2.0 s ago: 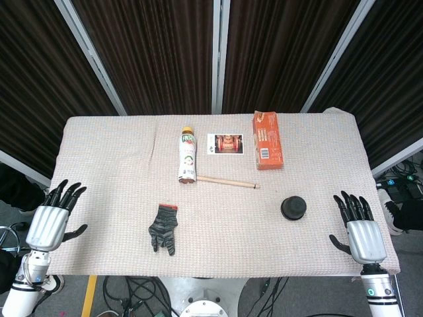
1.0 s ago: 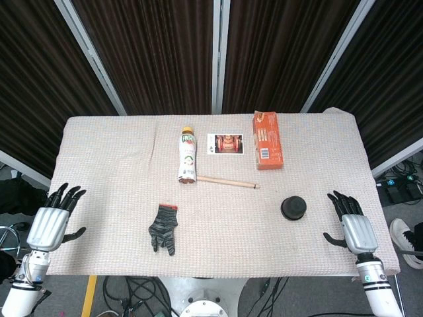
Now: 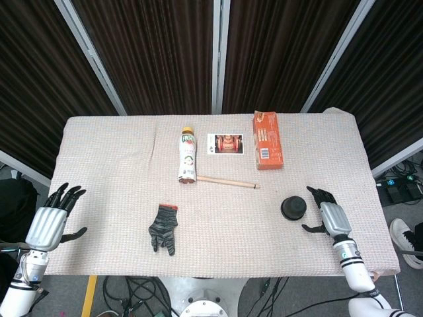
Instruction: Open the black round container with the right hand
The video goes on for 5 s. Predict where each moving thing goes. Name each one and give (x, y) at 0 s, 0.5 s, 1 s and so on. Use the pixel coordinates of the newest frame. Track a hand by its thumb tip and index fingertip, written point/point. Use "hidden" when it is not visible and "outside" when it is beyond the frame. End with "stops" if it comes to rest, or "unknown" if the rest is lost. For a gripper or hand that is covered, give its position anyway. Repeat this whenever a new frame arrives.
black cup-shaped container lid: (293, 207) (293, 207) (293, 207) (291, 207) (295, 205) (300, 200) (295, 191) (293, 199) (299, 186) (297, 196) (274, 196)
black round container base with dice: (293, 209) (293, 209) (292, 208) (291, 207) (294, 205) (299, 201) (294, 191) (292, 199) (297, 186) (296, 197) (274, 197)
right robot hand: (302, 225)/(307, 187) (295, 222)/(298, 186) (291, 220)/(294, 184) (290, 219)/(292, 184) (292, 217)/(295, 182) (297, 213)/(299, 188) (291, 206)/(295, 175) (292, 213)/(291, 185) (294, 202)/(300, 167) (295, 211)/(300, 182) (275, 210)/(272, 182)

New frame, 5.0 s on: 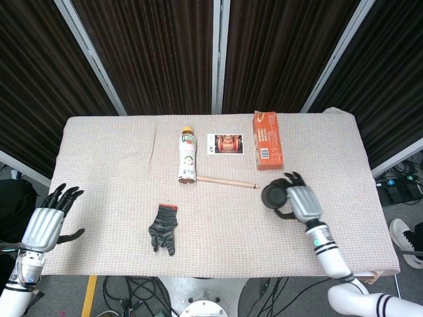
black cup-shaped container lid: (274, 196) (294, 193) (229, 205) (282, 197) (291, 197) (244, 205) (299, 201) (302, 209) (299, 213) stops
black round container base with dice: (274, 197) (294, 193) (228, 206) (281, 198) (290, 198) (243, 206) (298, 202) (301, 210) (298, 215) stops
right robot hand: (275, 210)/(272, 182) (294, 207)/(293, 179) (231, 220)/(225, 191) (282, 211)/(280, 184) (290, 211)/(288, 183) (245, 219)/(241, 190) (297, 214)/(297, 188) (301, 222)/(300, 196) (298, 229)/(297, 192) (299, 227)/(301, 187) (299, 225)/(299, 192)

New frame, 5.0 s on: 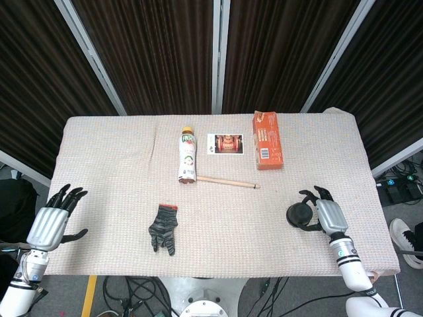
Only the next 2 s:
black cup-shaped container lid: (300, 213) (313, 207) (332, 203) (329, 204) (329, 204)
right robot hand: (299, 225)/(299, 192) (311, 218)/(315, 184) (330, 215)/(336, 183) (331, 217)/(341, 176) (332, 221)/(340, 178)

